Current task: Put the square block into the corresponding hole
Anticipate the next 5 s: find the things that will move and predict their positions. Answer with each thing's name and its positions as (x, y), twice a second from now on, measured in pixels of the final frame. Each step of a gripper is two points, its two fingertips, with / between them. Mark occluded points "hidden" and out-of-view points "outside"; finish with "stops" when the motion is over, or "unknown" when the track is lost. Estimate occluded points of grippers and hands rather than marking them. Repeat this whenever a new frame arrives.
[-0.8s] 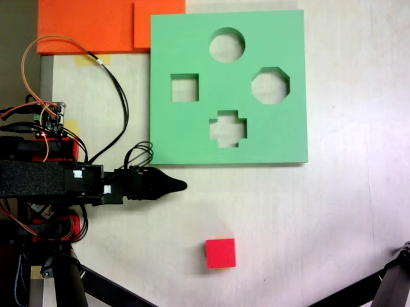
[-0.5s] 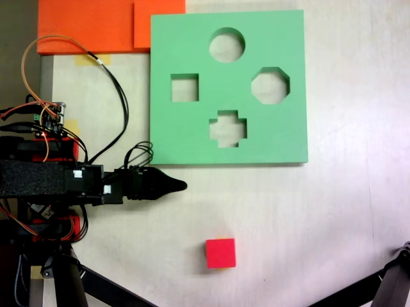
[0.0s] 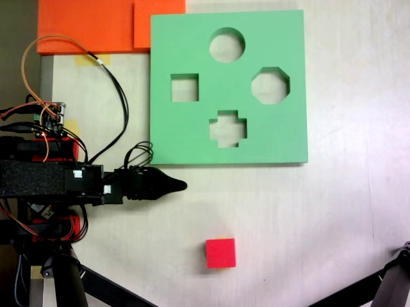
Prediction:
red square block: (220, 253) (220, 253) (220, 253) (220, 253) (220, 253) hidden hidden (215, 241) (200, 176) (186, 112) (180, 80)
black robot gripper: (186, 185)/(184, 186) (168, 215)/(169, 193) (155, 232)/(158, 195) (180, 255)/(183, 203) (206, 279)/(208, 225) (222, 284)/(224, 235) (218, 271)/(220, 233) (215, 257)/(217, 230) (198, 191)/(201, 164) (181, 125)/(185, 97) (173, 93)/(178, 65)

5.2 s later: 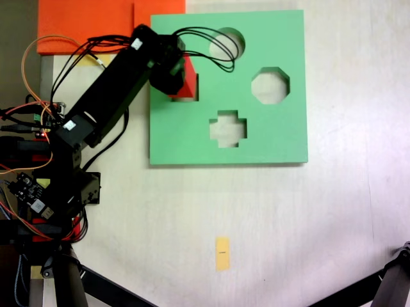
black robot gripper: (173, 88)/(177, 61) (178, 84)/(182, 56) (178, 84)/(182, 56) (178, 88)/(183, 60) (178, 92)/(184, 64) (182, 102)/(187, 75) (200, 136)/(201, 119) (218, 169)/(215, 163) (214, 185)/(210, 184) (195, 190)/(192, 189) (186, 191)/(184, 191)

